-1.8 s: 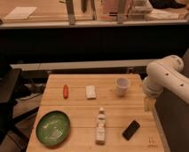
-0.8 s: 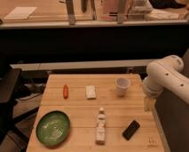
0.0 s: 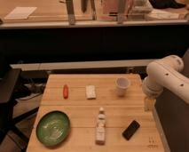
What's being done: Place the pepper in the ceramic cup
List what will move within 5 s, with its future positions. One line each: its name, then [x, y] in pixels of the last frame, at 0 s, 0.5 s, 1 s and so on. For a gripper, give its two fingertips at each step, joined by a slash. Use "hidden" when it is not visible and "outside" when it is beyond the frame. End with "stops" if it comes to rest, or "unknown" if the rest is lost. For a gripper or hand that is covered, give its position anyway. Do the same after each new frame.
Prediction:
robot's right gripper: [146, 110]/[140, 88] [139, 106]/[133, 86] [134, 102]/[126, 82] [126, 98]/[117, 79] [119, 96]/[109, 77] [113, 93]/[101, 76] [106, 91]/[93, 75] [99, 89]/[85, 74] [93, 87]/[79, 74] [88, 86]/[73, 73] [86, 85]/[71, 73]

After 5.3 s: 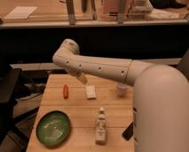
robot's right gripper: [84, 84]/[69, 72] [80, 82]/[65, 72] [78, 82]/[62, 72] [77, 82]/[61, 73] [72, 79]/[64, 75] [69, 77]/[66, 75] [68, 76]/[66, 75] [66, 76]/[65, 75] [66, 76]/[64, 75] stops

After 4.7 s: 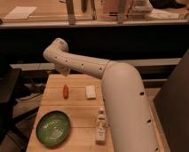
robot's right gripper: [65, 77]/[64, 76] [66, 78]/[64, 77] [66, 79]/[64, 78] [66, 81]/[64, 80] [70, 83]/[59, 80] [73, 86]/[56, 80] [73, 86]/[55, 81] [73, 89]/[56, 84] [73, 91]/[56, 86] [73, 92]/[57, 88] [73, 94]/[57, 90]

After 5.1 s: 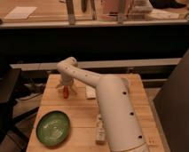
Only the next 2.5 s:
robot's right gripper: [73, 94]/[57, 90] [73, 94]/[57, 90] [72, 94]/[58, 91] [71, 94]/[60, 91] [70, 91]/[67, 90] [73, 91]/[65, 89]

